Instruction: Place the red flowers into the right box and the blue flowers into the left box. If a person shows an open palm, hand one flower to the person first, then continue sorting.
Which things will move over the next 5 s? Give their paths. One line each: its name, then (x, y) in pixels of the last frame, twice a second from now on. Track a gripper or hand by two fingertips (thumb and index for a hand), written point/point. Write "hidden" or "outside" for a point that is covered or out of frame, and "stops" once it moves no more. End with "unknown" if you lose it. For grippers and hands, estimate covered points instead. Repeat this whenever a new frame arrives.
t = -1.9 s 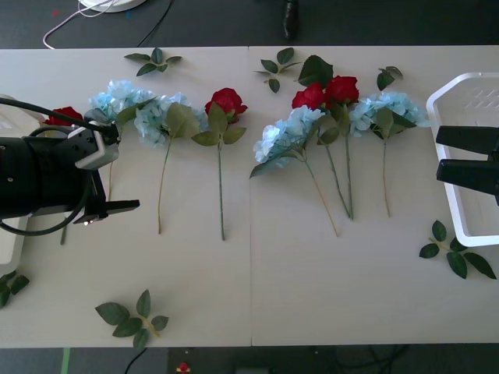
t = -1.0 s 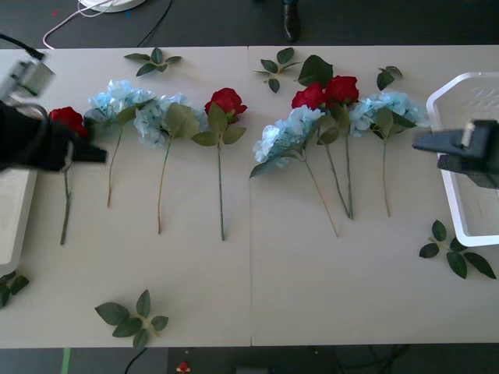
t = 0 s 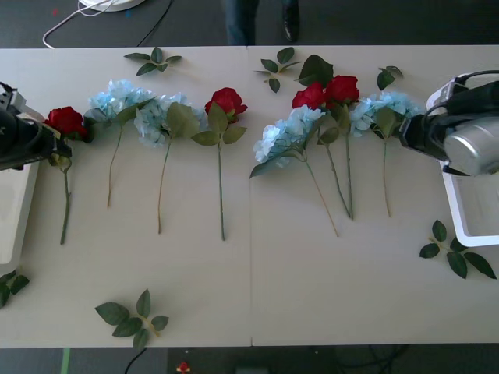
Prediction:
blue hydrangea: (386, 129) (386, 129) (390, 129) (391, 129) (380, 123) (385, 92) (369, 62) (347, 34) (325, 6) (315, 0) (307, 0)
human hand: outside outside outside outside outside (229, 27)/(224, 52) (247, 21)/(237, 52) (269, 14)/(254, 53) (290, 7)/(270, 53) (310, 12)/(301, 39) (313, 11)/(313, 28)
robot's left gripper: (66, 155)/(25, 166) (75, 155)/(37, 170) (88, 154)/(52, 169) (101, 154)/(66, 168) stops
robot's right gripper: (395, 133)/(434, 146) (373, 142)/(410, 151) (385, 144)/(392, 146) (388, 144)/(388, 144) (379, 141)/(379, 141) (370, 102)/(371, 102) (401, 80)/(402, 80) (386, 14)/(386, 14) outside outside outside

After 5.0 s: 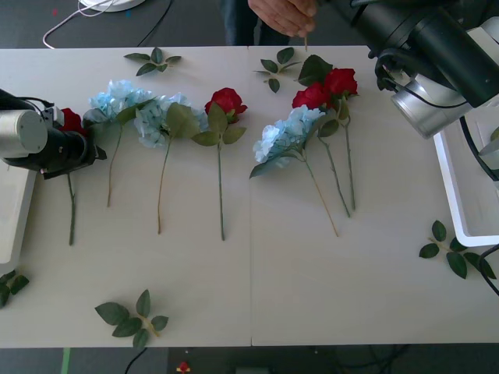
red rose: (67, 157) (67, 157) (67, 157) (68, 156) (71, 155) (74, 154) (73, 140) (63, 81) (106, 47) (246, 51) (302, 59)
robot's left gripper: (103, 156)/(68, 168) (103, 156)/(68, 168) (103, 156)/(68, 168) (103, 156)/(68, 168) (93, 161)/(76, 167) (84, 165)/(84, 165) (87, 162)/(87, 162) (54, 87)/(53, 87) (112, 53)/(111, 53) (259, 16)/(259, 16) (316, 50)/(316, 50)
robot's right gripper: outside outside (310, 7)/(355, 9) (379, 104)/(423, 117) (401, 126)/(446, 136) (379, 123)/(422, 132) (354, 122)/(393, 129) (334, 117)/(371, 125) (328, 116)/(363, 126) (332, 84)/(367, 102) (381, 99)/(406, 113)

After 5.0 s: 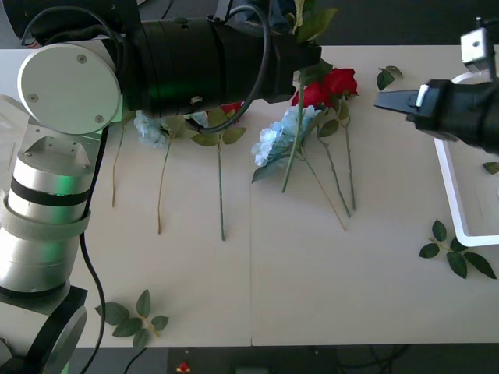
red rose: (302, 59) (302, 59) (302, 59) (302, 59) (302, 59) (303, 59) (303, 60) (303, 60) (318, 60) (387, 62) (458, 66)
robot's left gripper: (316, 50)/(316, 50) (316, 50)/(316, 50) (316, 50)/(315, 50) (316, 50)/(315, 50) (316, 50)/(315, 50) (316, 50)/(315, 50) (320, 51)/(313, 48) (340, 59)/(296, 42) (340, 59)/(296, 42) (306, 70)/(269, 56) (168, 111)/(136, 100)
robot's right gripper: (381, 99)/(406, 113) (386, 128)/(391, 111) (354, 151)/(355, 126) (302, 133)/(306, 111) (273, 129)/(282, 110) (269, 122)/(271, 118) (271, 117)/(271, 117) (271, 116)/(271, 116) (272, 113)/(272, 113) (355, 114)/(355, 114) (460, 131)/(460, 131)

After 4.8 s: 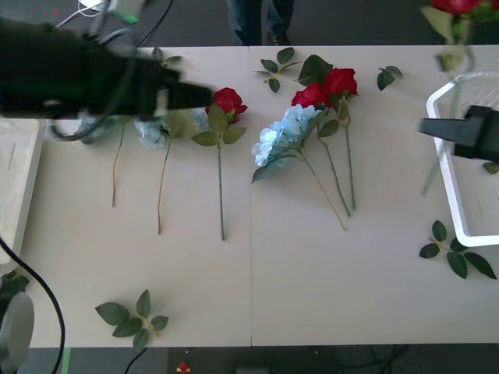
red rose: (458, 66) hidden hidden hidden (494, 144) stops
human hand: outside outside outside outside outside outside (223, 39)/(214, 58) (232, 50)/(210, 80) (242, 60)/(205, 103) (246, 65)/(200, 115) (242, 62)/(196, 111)
robot's left gripper: (208, 95)/(180, 78) (142, 103)/(98, 117) (129, 116)/(89, 133) (130, 131)/(95, 149) (138, 141)/(102, 151) (130, 144)/(114, 147) (121, 145)/(121, 145) (77, 106)/(77, 106) outside outside outside
robot's right gripper: (423, 123)/(424, 123) outside outside outside (497, 157)/outside (454, 147)/(497, 152) (398, 134)/(434, 141) (339, 110)/(373, 117) (336, 111)/(371, 118) (322, 121)/(358, 122) (329, 127)/(353, 128)

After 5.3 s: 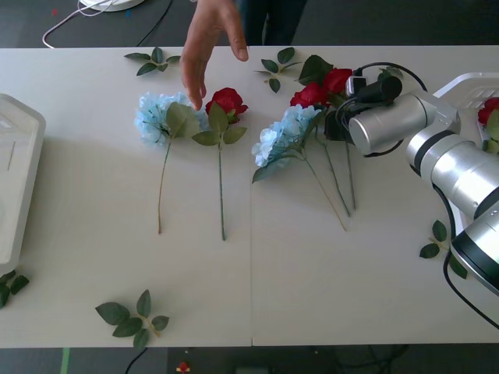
red rose: (342, 120) (341, 119) (364, 90) (390, 66) (377, 40) (340, 18) (312, 11) (289, 9) (273, 5) hidden hidden
human hand: (243, 60)/(198, 109) (239, 59)/(193, 108) (236, 58)/(190, 107) (236, 55)/(190, 105) (258, 50)/(215, 101) (294, 48)/(262, 95) (317, 64)/(313, 87) (305, 65)/(297, 77) (281, 38)/(274, 49) outside outside
robot's right gripper: (337, 128)/(343, 128) (339, 127)/(340, 127) (361, 98)/(362, 98) (403, 68)/(404, 68) (378, 43)/(379, 43) outside outside outside (254, 6)/outside (260, 4)/outside (329, 63)/(360, 45)

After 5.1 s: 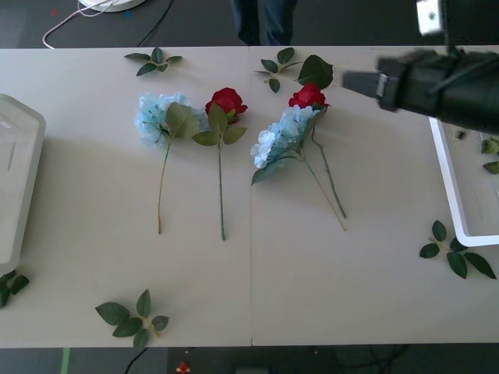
red rose: (316, 132) (316, 132) (316, 132) (311, 132) (308, 133) stops
blue hydrangea: (290, 151) (290, 151) (290, 151) (288, 152) (287, 152) (287, 152) (286, 151) (286, 150) (286, 150) (283, 150) (278, 149)
human hand: outside outside outside outside outside outside outside outside (254, 35)/(246, 50) (259, 27)/(237, 62) (266, 13)/(221, 81)
robot's left gripper: outside outside outside outside outside (81, 126)/(47, 128) (162, 138)/(124, 136) (190, 164)/(152, 158) (190, 171)/(154, 165) stops
robot's right gripper: (347, 77)/(377, 64) (381, 128)/(421, 121) (334, 129)/(371, 125) (308, 135)/(343, 130) (310, 135)/(329, 132) (318, 133)/(319, 133) (308, 120)/(321, 118) (327, 134)/(361, 127) (309, 149)/(343, 143) (288, 138)/(322, 135) (292, 136)/(321, 131)

